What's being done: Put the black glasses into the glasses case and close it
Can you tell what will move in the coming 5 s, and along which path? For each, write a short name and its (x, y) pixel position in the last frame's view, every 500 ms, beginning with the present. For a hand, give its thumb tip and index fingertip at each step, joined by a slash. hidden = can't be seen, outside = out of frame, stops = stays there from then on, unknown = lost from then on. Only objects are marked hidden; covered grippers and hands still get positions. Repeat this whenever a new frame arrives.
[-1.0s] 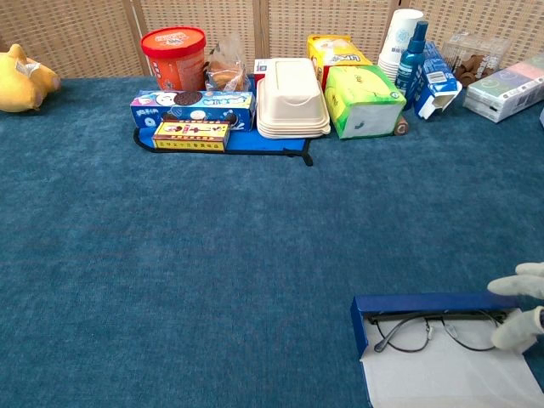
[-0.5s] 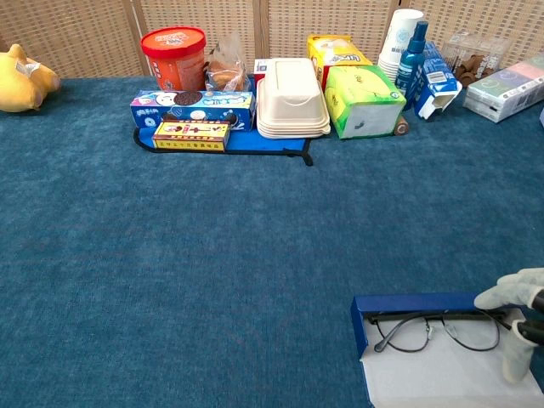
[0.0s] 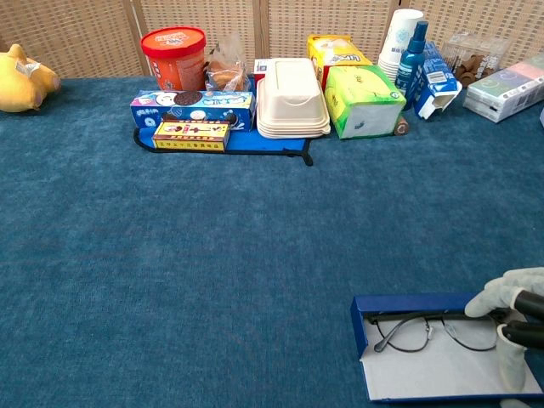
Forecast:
blue glasses case: (445, 346) (444, 344) (441, 335) (434, 317) (430, 309) (426, 306) (421, 300) (421, 300) (421, 300) (421, 300) (418, 289)
black glasses: (439, 330) (432, 322) (429, 316) (422, 307) hidden hidden hidden hidden hidden hidden hidden
five-fingered robot hand: (503, 403)/(514, 388) (504, 406)/(523, 392) (498, 392)/(515, 375) (473, 354)/(480, 337) (455, 317)/(443, 289) (441, 293)/(418, 259) (427, 282)/(405, 255) (438, 287)/(409, 248) (441, 323)/(380, 229) (437, 331)/(374, 236) (430, 319)/(372, 240)

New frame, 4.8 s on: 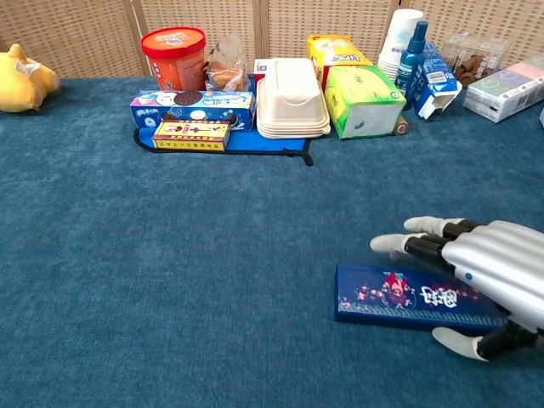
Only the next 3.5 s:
blue glasses case: (421, 300) (414, 273) (404, 243) (387, 213) (383, 219) stops
five-fingered robot hand: (434, 332)/(372, 245) (423, 300)/(371, 233) (411, 265)/(368, 215) (393, 230)/(356, 188) (403, 224)/(359, 157) (489, 194)/(448, 97) outside outside

